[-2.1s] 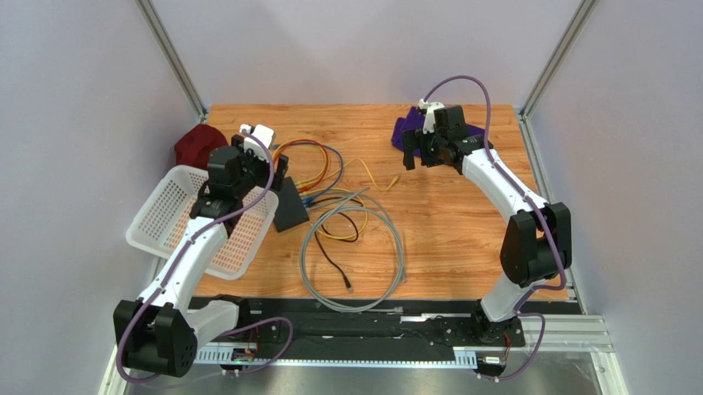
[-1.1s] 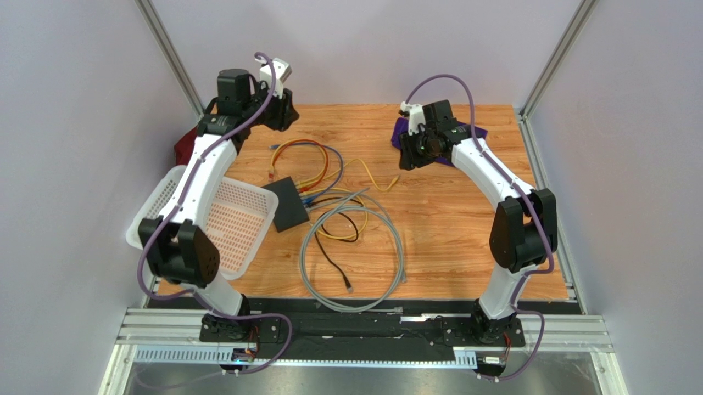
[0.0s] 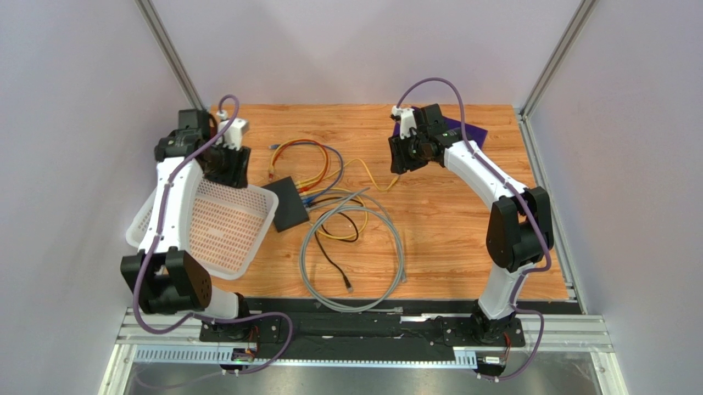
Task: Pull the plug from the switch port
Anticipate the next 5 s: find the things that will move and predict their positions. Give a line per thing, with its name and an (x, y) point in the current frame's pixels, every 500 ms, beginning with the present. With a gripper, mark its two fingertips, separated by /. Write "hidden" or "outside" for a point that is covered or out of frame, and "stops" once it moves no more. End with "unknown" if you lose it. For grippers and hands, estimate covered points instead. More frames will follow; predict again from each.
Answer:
white plastic basket: (202, 222) (203, 217) (209, 199) (217, 181) (218, 180) (207, 182) (201, 182) stops
black network switch: (287, 204) (287, 204) (287, 204) (287, 204) (287, 204) (287, 204) (287, 204) (287, 203) (296, 196) (322, 191) (322, 191)
black cable: (336, 239) (336, 239) (336, 239) (336, 239) (336, 239) (336, 239) (336, 239) (336, 239) (341, 237) (356, 235) (356, 235)
red cable: (301, 165) (301, 165) (301, 165) (301, 165) (301, 165) (301, 165) (301, 165) (303, 164) (318, 160) (350, 160) (350, 160)
blue cable: (314, 171) (314, 171) (314, 171) (314, 171) (314, 171) (314, 171) (314, 171) (315, 171) (329, 168) (362, 167) (362, 167)
short yellow cable: (299, 162) (299, 162) (299, 162) (299, 162) (299, 162) (299, 162) (299, 162) (300, 162) (315, 158) (348, 158) (348, 158)
long yellow cable: (347, 201) (347, 201) (347, 201) (347, 201) (347, 201) (347, 201) (347, 201) (348, 201) (356, 200) (381, 205) (381, 205)
dark red cloth: (202, 149) (202, 149) hidden (207, 120) stops
robot's left gripper: (229, 181)/(245, 185) (174, 236)/(193, 237) (205, 168)/(219, 174) (224, 150)/(239, 158) (280, 139)/(281, 139) (269, 184)/(269, 184) (272, 204)/(279, 205) (268, 209)/(286, 209) (280, 199)/(297, 200) (306, 190)/(321, 192) (296, 167)/(312, 169)
robot's right gripper: (391, 171)/(401, 167) (382, 178)/(395, 173) (385, 184)/(398, 178) (391, 186)/(404, 179) (389, 185)/(401, 178) (391, 188)/(403, 181) (390, 185)/(403, 178) (395, 190)/(407, 183) (402, 193)/(414, 185) (411, 173)/(424, 165) (415, 209)/(427, 190)

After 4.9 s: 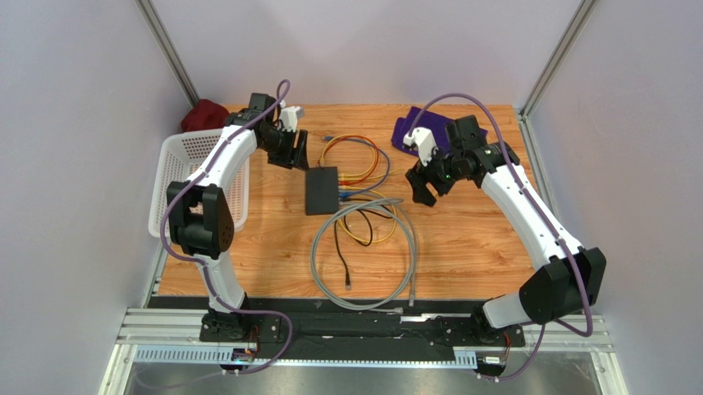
coiled grey cable: (364, 255) (364, 255) (365, 255) (364, 255) (373, 254) (395, 248) (403, 231) (404, 236) stops
robot's left gripper: (294, 168)/(309, 170) (301, 175)/(315, 176) (299, 182)/(313, 182) (297, 186)/(311, 187) (294, 187)/(309, 189) (293, 184)/(308, 186) (293, 188)/(307, 189) (292, 178)/(307, 181) (294, 183)/(309, 184) (288, 181)/(304, 182) (289, 171)/(305, 173)
robot's right gripper: (414, 200)/(427, 182) (408, 234)/(412, 218) (413, 230)/(415, 228) (414, 234)/(426, 215) (399, 236)/(403, 226) (426, 209)/(426, 209) (421, 199)/(428, 187) (417, 151)/(427, 131) (448, 144)/(461, 119) (437, 168)/(457, 148) (412, 126)/(435, 109)

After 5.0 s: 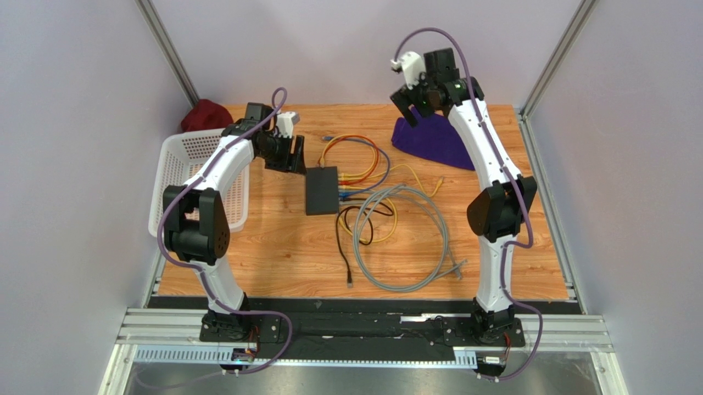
black network switch: (322, 191) (322, 191) (322, 191) (322, 191) (329, 192) (348, 194) (349, 194) (347, 198) (344, 204) stops
coiled grey cable: (404, 238) (404, 238) (404, 238) (404, 238) (408, 240) (417, 247) (417, 247) (417, 251) (415, 259) stops
black cable: (358, 234) (358, 234) (358, 234) (358, 234) (364, 235) (379, 237) (381, 238) (379, 241) (377, 247) stops
red cable: (350, 160) (350, 160) (350, 160) (350, 160) (358, 161) (378, 164) (380, 165) (380, 169) (381, 176) stops
blue cable: (362, 167) (362, 167) (362, 167) (362, 167) (370, 168) (389, 172) (390, 172) (390, 175) stops
short yellow cable: (348, 158) (348, 158) (348, 158) (348, 158) (356, 159) (376, 161) (377, 162) (378, 166) (379, 172) stops
long yellow cable: (383, 205) (383, 205) (383, 205) (383, 205) (389, 207) (406, 213) (406, 213) (406, 217) (405, 224) stops
robot's left gripper: (289, 171)/(305, 173) (260, 160)/(284, 167) (290, 163)/(309, 169) (300, 172)/(317, 175) (309, 178)/(321, 179) (333, 180)/(345, 183) (327, 172)/(341, 174) (332, 181)/(345, 183) (332, 184)/(344, 185) stops
robot's right gripper: (406, 119)/(429, 100) (383, 131)/(384, 96) (399, 135)/(418, 112) (349, 140)/(364, 130) (346, 165)/(360, 158) (362, 181)/(377, 175) (375, 171)/(388, 167) (368, 182)/(378, 178) (364, 196)/(374, 189) (366, 189)/(375, 186) (366, 188)/(372, 186)

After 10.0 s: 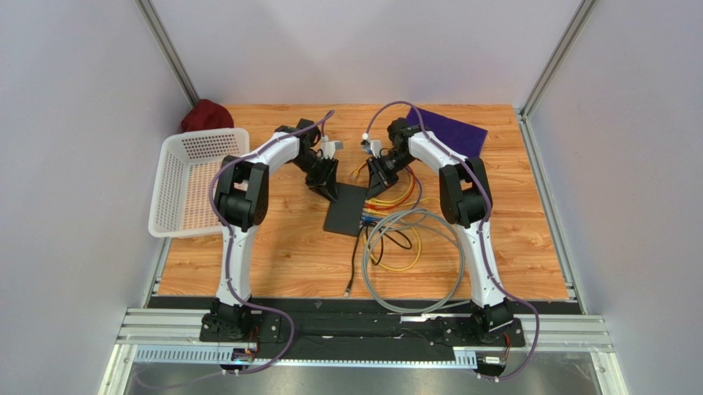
short yellow cable: (384, 180) (389, 186) (394, 188) (402, 175) stops
robot's left gripper: (333, 200)/(337, 200) (336, 201)/(340, 201) (337, 202)/(341, 202) (337, 202)/(341, 202) (310, 177)/(332, 178) (277, 100)/(296, 85) (303, 85)/(312, 61) (308, 84)/(316, 63) (294, 172)/(312, 165) (295, 207)/(314, 203) (296, 193)/(317, 190)
robot's right gripper: (368, 200)/(370, 199) (372, 204)/(374, 204) (380, 209)/(381, 209) (382, 177)/(383, 177) (379, 175)/(386, 172) (381, 158)/(391, 153) (382, 156)/(394, 152) (381, 155)/(393, 151) (369, 183)/(383, 178) (362, 202)/(375, 201) (351, 185)/(362, 184)

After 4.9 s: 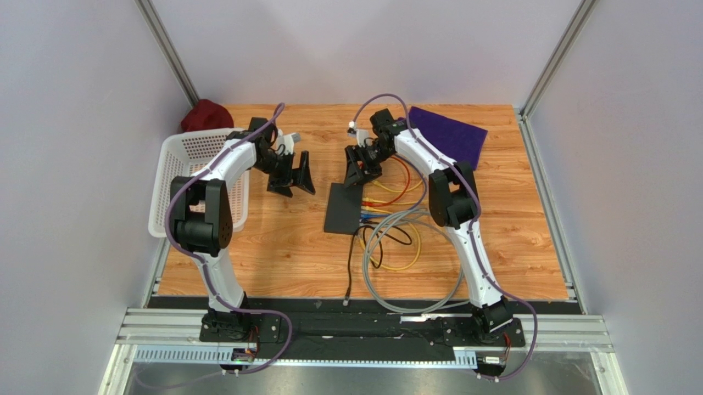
robot's left gripper: (294, 195)/(315, 192) (325, 197)/(341, 197) (332, 202)/(337, 202) stops
robot's right gripper: (347, 186)/(358, 185) (372, 175)/(381, 175) (370, 193)/(375, 192) (368, 199)/(373, 198) (365, 202)/(370, 202) (366, 202)/(370, 202) (367, 202)/(369, 202) (367, 202)/(369, 202) (368, 207)/(370, 207) (370, 209)/(371, 209) (373, 205)/(374, 204)

